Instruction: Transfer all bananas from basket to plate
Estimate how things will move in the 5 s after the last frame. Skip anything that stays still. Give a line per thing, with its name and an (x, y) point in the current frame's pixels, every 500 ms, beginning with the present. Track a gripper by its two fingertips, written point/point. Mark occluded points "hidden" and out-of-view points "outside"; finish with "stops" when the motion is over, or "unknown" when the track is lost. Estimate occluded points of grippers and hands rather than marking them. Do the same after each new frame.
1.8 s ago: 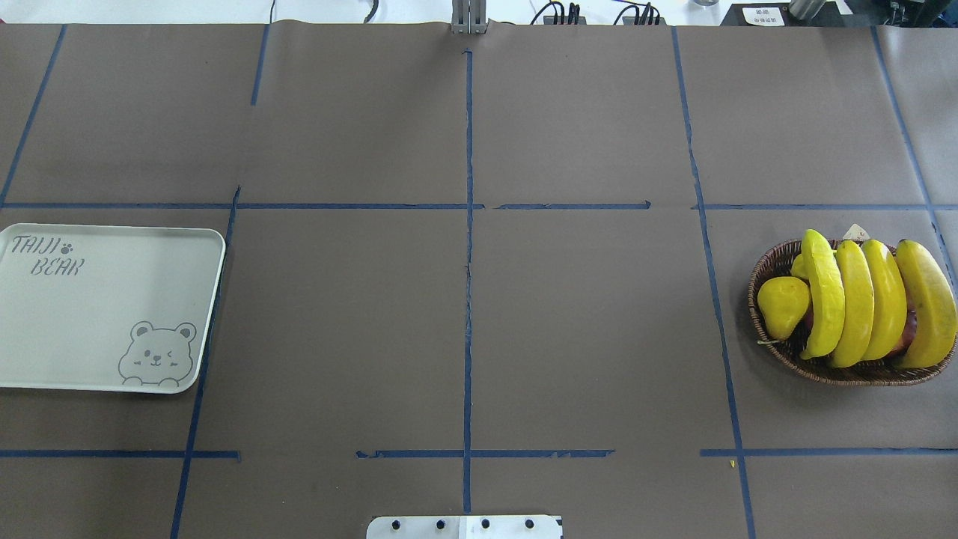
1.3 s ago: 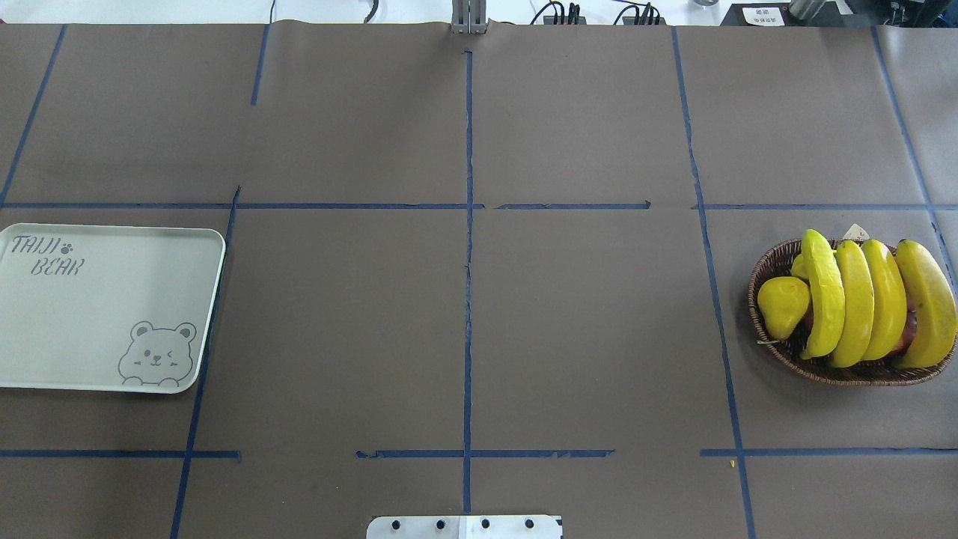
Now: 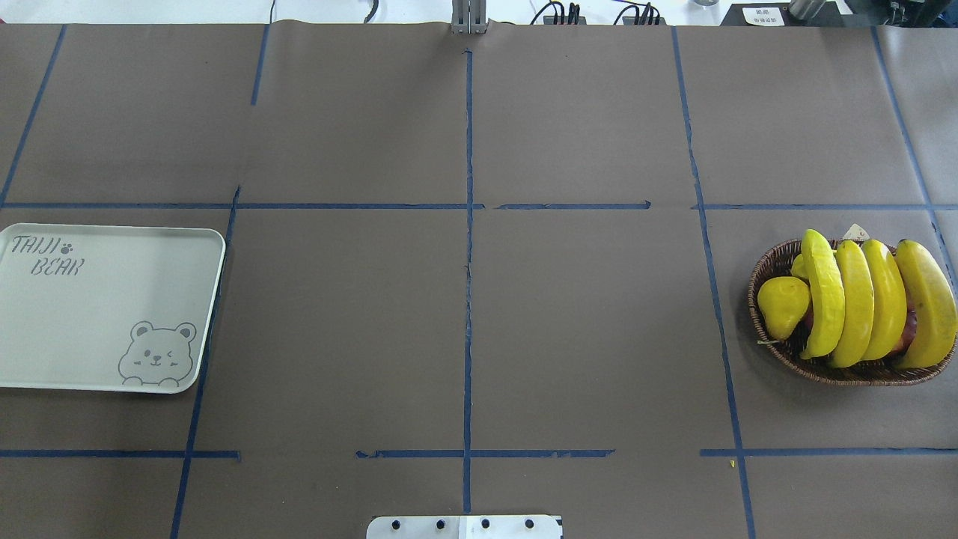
large yellow banana: (928, 302) (928, 302) (928, 302) (928, 302) (928, 302) (928, 302) (928, 302) (928, 302) (932, 304) (945, 285) (954, 262)
robot's right gripper: outside outside outside outside outside (943, 292)/outside (931, 310)/outside (921, 330)/outside (919, 334)/outside (936, 318)/outside outside

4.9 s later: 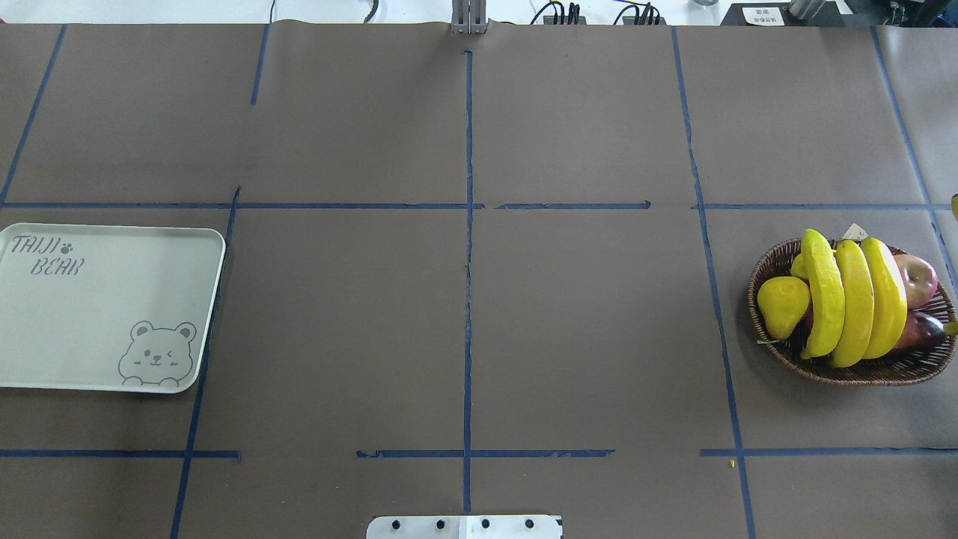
large yellow banana: (956, 269) (935, 212) (852, 178) (662, 211) (550, 250) (519, 269) (489, 287) (465, 301) (463, 304) (462, 306) (413, 288)
robot's left gripper: outside outside outside (3, 193)/(56, 178) (208, 188)/(252, 154) (326, 200)/(368, 152) (418, 238)/(463, 190) (443, 274)/(489, 230) (452, 286)/(497, 245) (468, 278)/(485, 265) (446, 265)/(463, 252)
robot's right gripper: outside outside (836, 195)/(859, 199) (638, 235)/(665, 239) (506, 281)/(532, 287) (462, 310)/(488, 316) (454, 325)/(481, 330) (450, 328)/(476, 334) (449, 328)/(476, 334) (446, 328)/(477, 334) (438, 314)/(501, 327)

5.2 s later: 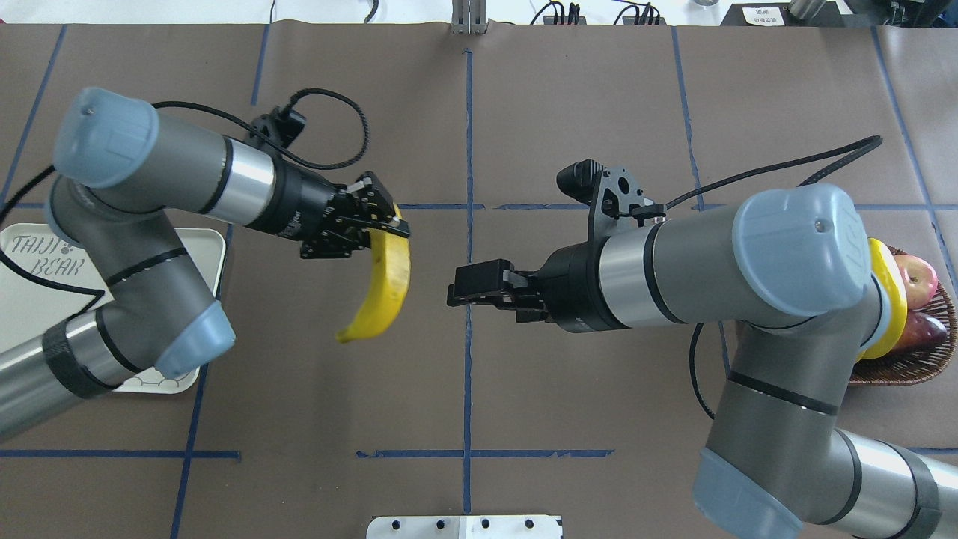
large yellow banana: (383, 277) (188, 289) (45, 300) (23, 309) stops
robot's left gripper: (395, 247)/(411, 234) (188, 242)/(204, 233) (50, 285)/(68, 278) (29, 289)/(48, 284) (23, 290)/(47, 284) outside/(42, 264) outside/(28, 231) outside/(36, 218) outside/(40, 219) stops
robot's right gripper: (450, 298)/(512, 313) (494, 270)/(553, 289) (519, 259)/(576, 280) (521, 257)/(578, 277) (521, 257)/(578, 277) (533, 248)/(590, 269) (641, 247)/(697, 262) (761, 280)/(819, 283) (832, 316)/(893, 310) (838, 331)/(899, 321) (841, 337)/(896, 328)

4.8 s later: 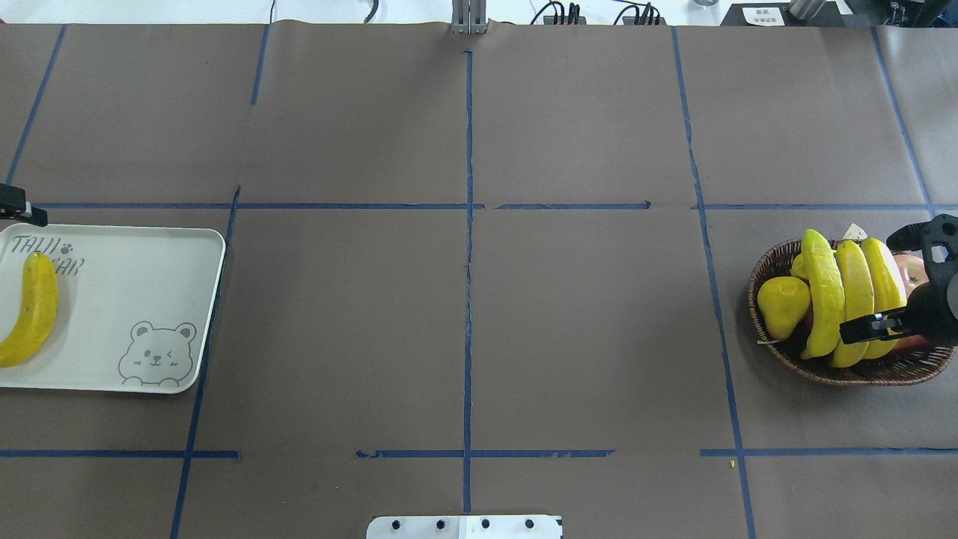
curved yellow banana: (855, 304) (855, 304) (856, 304) (858, 304) (861, 304) (866, 298) (885, 276) (883, 244) (742, 230) (588, 244) (507, 267)
robot's left gripper: outside/(43, 220) outside/(43, 221) outside/(43, 222) outside/(43, 222) outside/(43, 222) outside/(41, 222) outside/(41, 222) outside/(43, 222) (61, 220)/(110, 196) (243, 204)/(288, 163) (372, 238)/(421, 194)
robot's right gripper: (839, 336)/(898, 326) (843, 338)/(893, 330) (843, 338)/(891, 329) (846, 338)/(889, 330) (848, 336)/(889, 329) (860, 325)/(884, 322) (877, 304)/(901, 302) (902, 273)/(924, 275) (750, 237)/(770, 240) (565, 270)/(587, 275) (499, 292)/(523, 296)

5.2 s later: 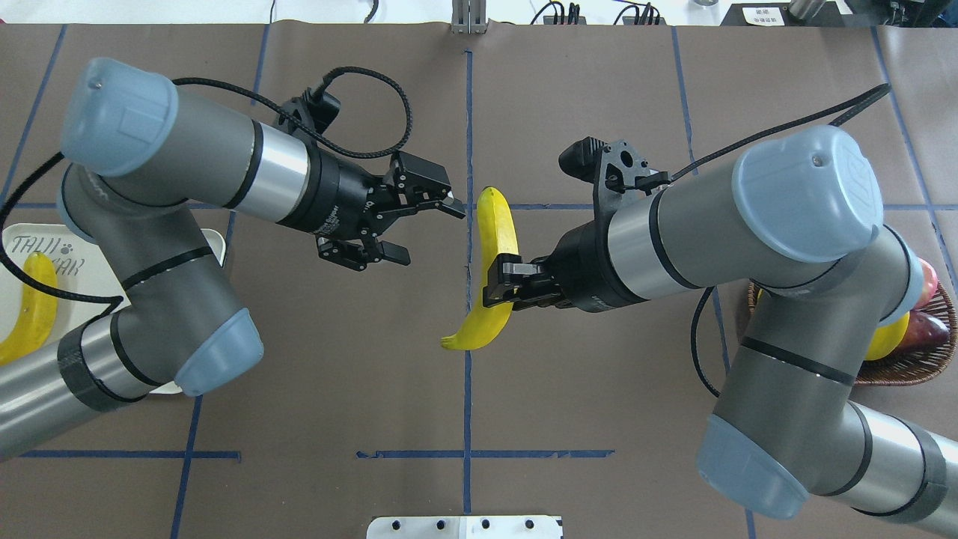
curved yellow banana: (491, 273) (476, 292) (472, 297) (462, 296) (436, 293) (276, 280) (140, 284) (94, 288) (64, 289) (70, 299) (69, 299)
robot's left gripper: (409, 254)/(459, 212) (449, 260)/(500, 218) (472, 268)/(511, 238) (480, 260)/(499, 247) (451, 258)/(468, 245) (305, 253)/(324, 246) (147, 261)/(167, 256) (114, 270)/(133, 266) (74, 267)/(95, 263) (48, 269)/(103, 259) (62, 250)/(120, 240)
robot's right gripper: (485, 298)/(509, 301) (470, 313)/(494, 316) (465, 314)/(490, 317) (461, 313)/(496, 316) (456, 300)/(523, 309) (489, 273)/(554, 285) (512, 263)/(575, 277) (516, 260)/(579, 274) (517, 255)/(580, 269) (523, 251)/(586, 266) (611, 244)/(670, 262)

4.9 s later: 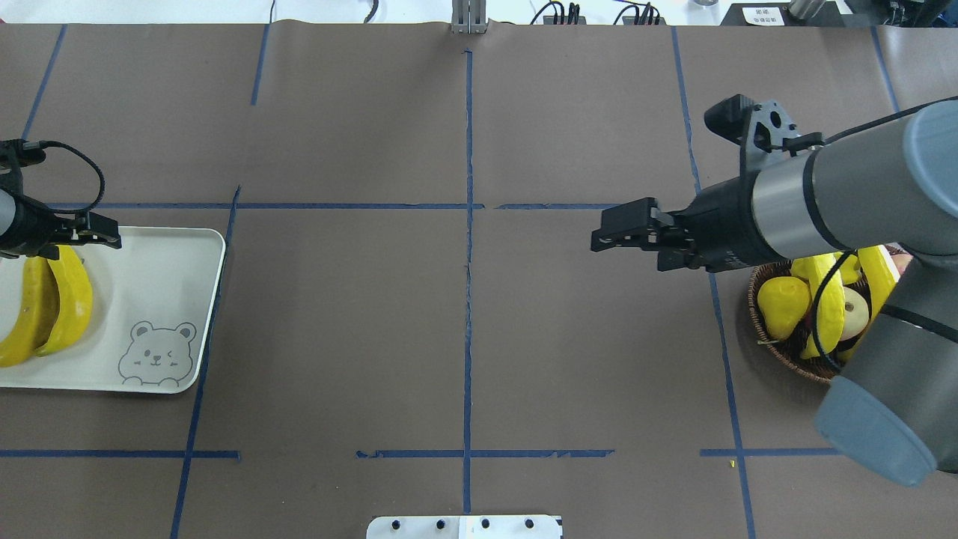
bright yellow banana: (823, 293) (823, 293) (823, 293) (823, 293) (823, 293) (825, 292) (841, 272) (801, 225) (658, 242) (538, 263) (499, 281)
robot's left gripper: (58, 254)/(116, 244) (89, 242)/(145, 226) (132, 241)/(184, 216) (148, 244)/(200, 218) (149, 244)/(200, 218) (148, 243)/(200, 218) (148, 243)/(200, 218) (164, 246)/(216, 221) (269, 246)/(318, 214) (353, 257)/(399, 217) (409, 270)/(457, 231)
robot's right gripper: (592, 244)/(652, 262) (719, 267)/(779, 284) (779, 289)/(841, 304) (790, 299)/(852, 313) (793, 303)/(852, 316) (802, 307)/(841, 316) (833, 284)/(857, 292) (792, 238)/(814, 246) (608, 258)/(631, 261) (523, 285)/(547, 286) (479, 305)/(504, 305)

